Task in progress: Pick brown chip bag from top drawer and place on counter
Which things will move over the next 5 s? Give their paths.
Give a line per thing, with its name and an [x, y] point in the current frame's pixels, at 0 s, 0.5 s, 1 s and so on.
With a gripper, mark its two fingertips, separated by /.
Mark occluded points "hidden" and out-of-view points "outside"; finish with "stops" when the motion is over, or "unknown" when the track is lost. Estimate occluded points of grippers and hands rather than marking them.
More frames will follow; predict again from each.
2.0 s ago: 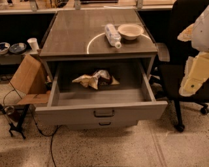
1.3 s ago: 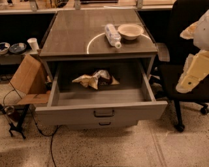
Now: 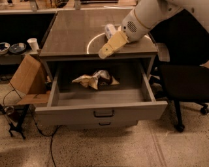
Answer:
brown chip bag: [96, 79] [96, 79] [96, 79] [96, 79] [96, 79] [96, 79] [96, 79] [96, 79] [96, 79] [95, 82] [95, 85]
robot gripper: [101, 56]/[119, 31] [100, 57]/[119, 31] [93, 63]/[119, 44] [85, 71]/[118, 60] [77, 77]/[113, 71] [77, 77]/[113, 72] [76, 75]/[112, 72] [77, 77]/[110, 75] [78, 79]/[108, 78] [82, 82]/[105, 81] [85, 85]/[103, 84]

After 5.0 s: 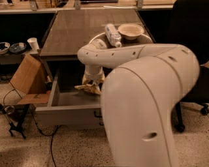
brown chip bag: [95, 85] [103, 84] [110, 80] [116, 75] [120, 68] [120, 59] [112, 46] [81, 35] [58, 30] [63, 28] [79, 27]
robot gripper: [85, 85]/[103, 84] [99, 83]/[104, 83] [105, 80]/[110, 79] [111, 75]/[116, 74] [113, 69]/[119, 68] [112, 60]/[118, 59] [106, 47]/[112, 45] [80, 36]/[86, 34] [57, 30]/[63, 28] [61, 27]/[67, 26] [77, 25]/[83, 25]

